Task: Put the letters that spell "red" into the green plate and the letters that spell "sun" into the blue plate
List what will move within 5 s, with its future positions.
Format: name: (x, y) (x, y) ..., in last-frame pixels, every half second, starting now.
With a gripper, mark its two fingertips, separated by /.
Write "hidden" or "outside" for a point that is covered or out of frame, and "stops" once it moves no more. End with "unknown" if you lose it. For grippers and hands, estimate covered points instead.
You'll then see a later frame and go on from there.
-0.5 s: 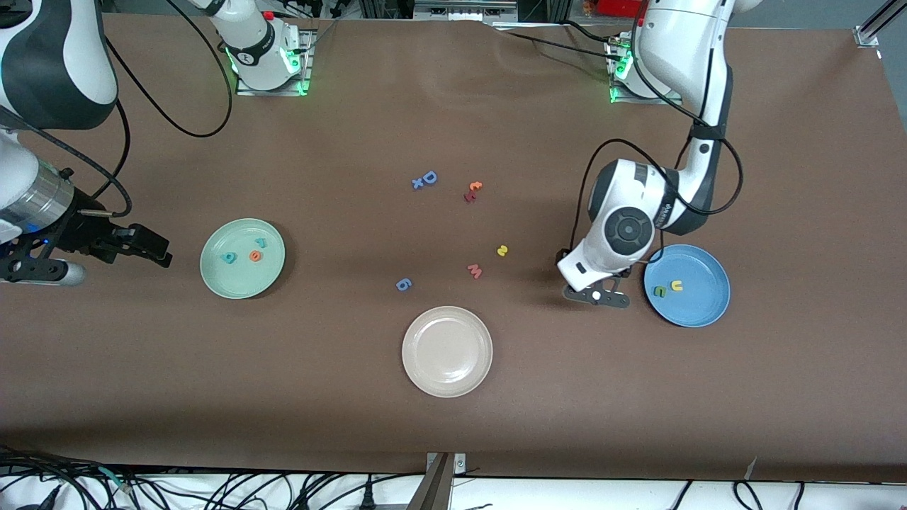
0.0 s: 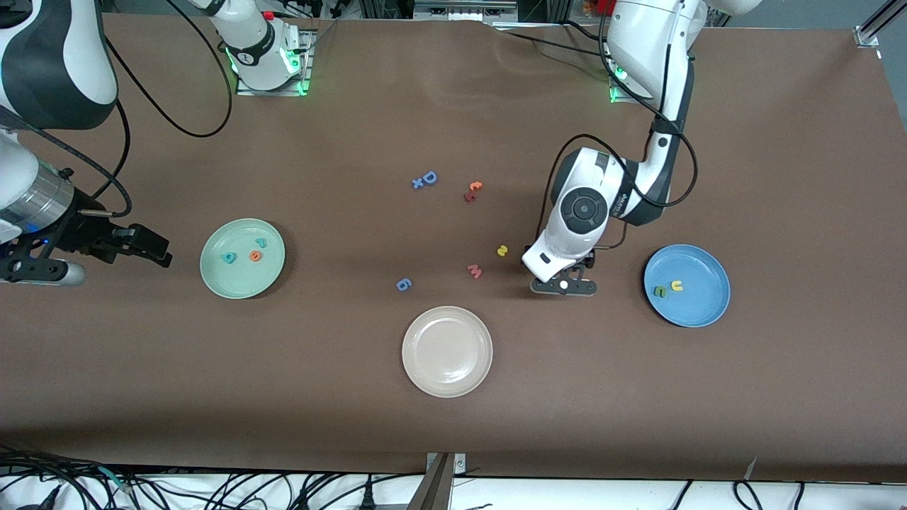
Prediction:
robot's left gripper: (535, 264)/(573, 266) (503, 262)/(540, 262) (490, 259)/(526, 261) (483, 253)/(519, 256) (487, 250)/(517, 252) (494, 251)/(512, 252) (494, 250)/(510, 251) (496, 250)/(506, 251) (514, 257)/(524, 258) (570, 274)/(581, 275) (626, 281)/(638, 284)

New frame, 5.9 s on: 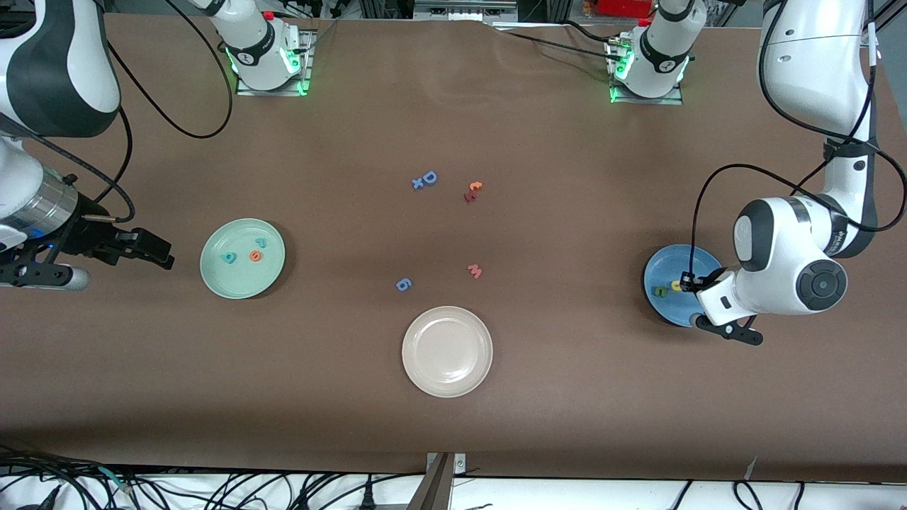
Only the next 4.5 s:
robot's left gripper: (686, 286)/(696, 289) (683, 285)/(713, 294) (680, 296)/(721, 304) (694, 293)/(740, 297) (740, 262)/(793, 266) (759, 243)/(815, 250) (767, 228)/(825, 236) (763, 224)/(822, 233) (765, 214)/(823, 223) (765, 214)/(824, 222)

